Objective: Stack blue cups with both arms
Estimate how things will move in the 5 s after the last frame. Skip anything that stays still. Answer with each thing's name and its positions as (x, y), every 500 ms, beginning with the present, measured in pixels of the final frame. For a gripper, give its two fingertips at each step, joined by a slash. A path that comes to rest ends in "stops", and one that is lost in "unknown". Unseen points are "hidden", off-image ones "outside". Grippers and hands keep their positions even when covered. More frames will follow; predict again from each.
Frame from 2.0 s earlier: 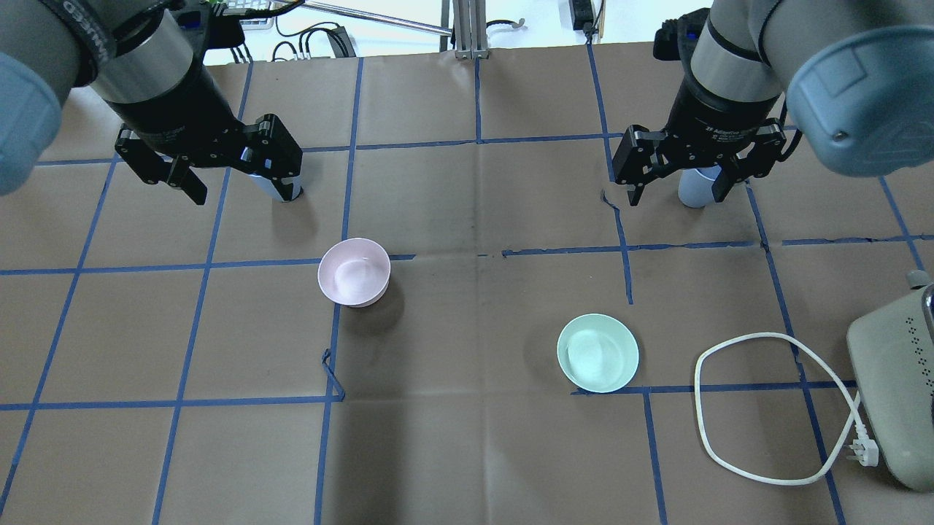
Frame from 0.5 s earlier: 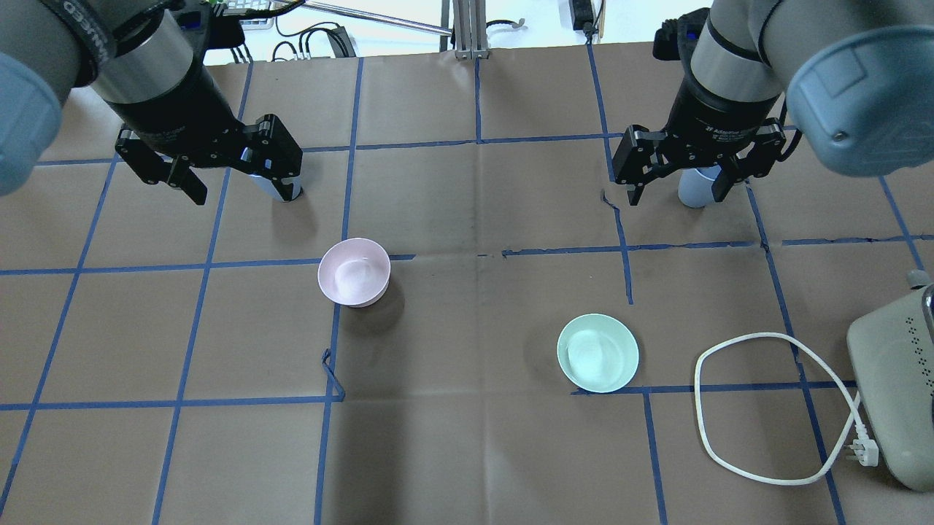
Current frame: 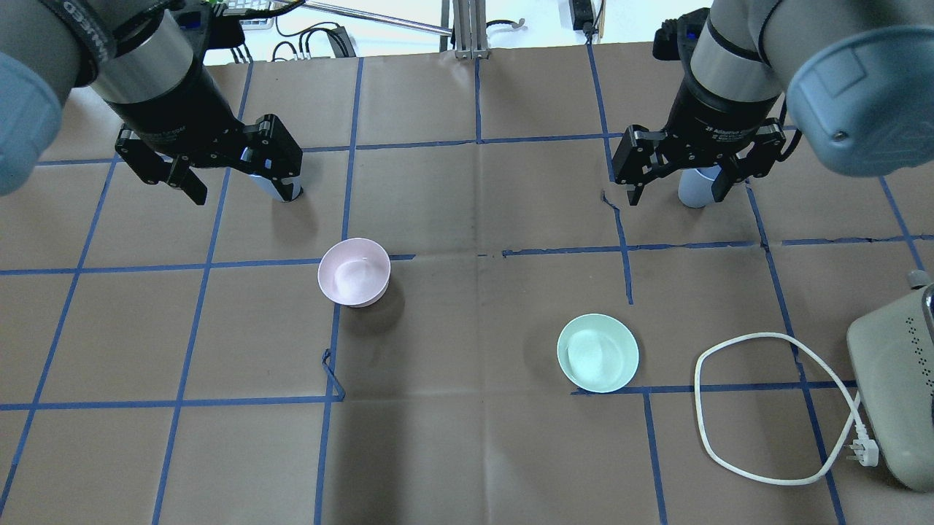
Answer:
blue cup: (273, 171) (273, 171) (273, 171) (273, 171) (273, 171) (273, 171) (273, 171) (273, 171) (273, 169) (274, 166) (333, 158)
robot's left gripper: (209, 199)/(288, 194) (209, 199)/(288, 194) (209, 192)/(287, 187) (202, 166)/(274, 164) (210, 149)/(271, 149) (233, 145)/(287, 148) (254, 154)/(305, 157) (273, 162)/(316, 166) (292, 167)/(302, 168) (294, 159)/(297, 159) (346, 155)/(349, 155)
robot's right gripper: (635, 199)/(712, 195) (635, 199)/(712, 195) (635, 199)/(712, 195) (635, 198)/(712, 195) (634, 206)/(710, 203) (641, 183)/(719, 180) (698, 123)/(774, 123) (742, 103)/(807, 98) (728, 115)/(785, 108) (718, 142)/(770, 136) (721, 166)/(773, 162)

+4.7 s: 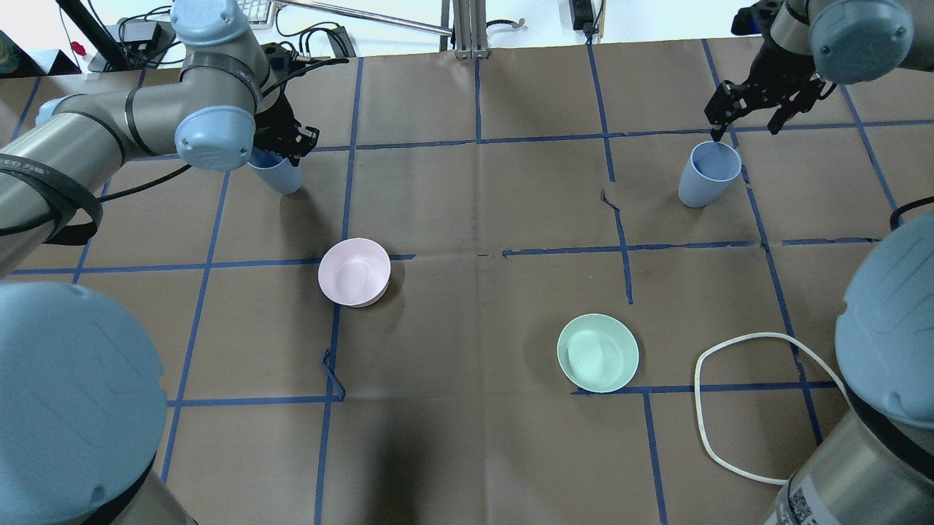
blue cup: (274, 165) (363, 154) (436, 151) (466, 166) (471, 181) stops
blue cup: (708, 174) (708, 174) (708, 173) (715, 158) (715, 129) (685, 119) (655, 108) (574, 117) (493, 127) (467, 136) (468, 146)
robot's left gripper: (302, 156)/(304, 156) (375, 152)/(378, 152) (461, 141)/(464, 141) (482, 164)/(485, 165) (489, 178)/(494, 178) (472, 165)/(503, 169) (399, 135)/(459, 137) (316, 130)/(383, 129) (232, 152)/(305, 146) (223, 154)/(296, 147) (219, 155)/(293, 148)
robot's right gripper: (720, 154)/(772, 149) (720, 166)/(771, 162) (730, 164)/(754, 162) (739, 151)/(741, 151) (764, 113)/(767, 113) (752, 102)/(755, 102) (687, 98)/(690, 98) (613, 96)/(616, 97) (510, 113)/(512, 114) (491, 137)/(494, 137) (494, 139)/(497, 139)

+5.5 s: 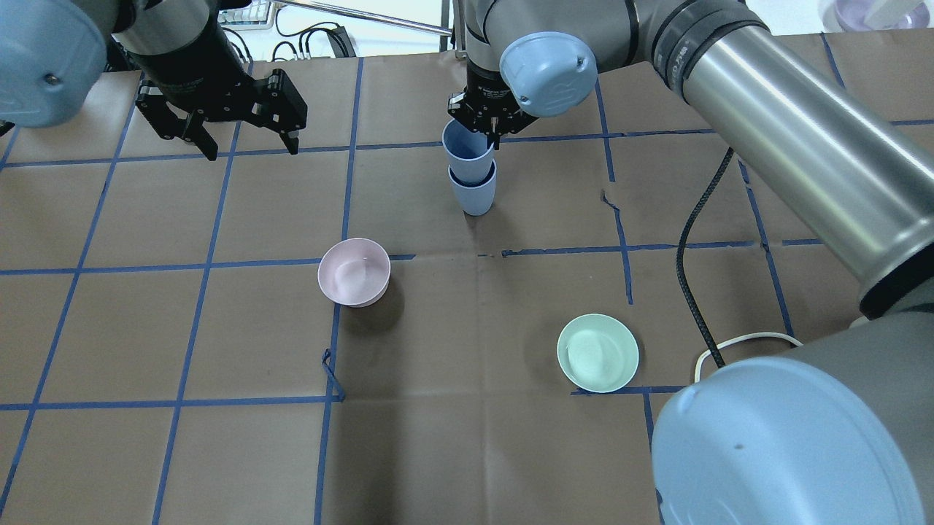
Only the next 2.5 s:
robot's right gripper: (494, 149)/(497, 149) (488, 139)/(516, 140) (526, 117)/(590, 118) (598, 150)/(669, 149) (621, 196)/(697, 195) (632, 187)/(708, 187)

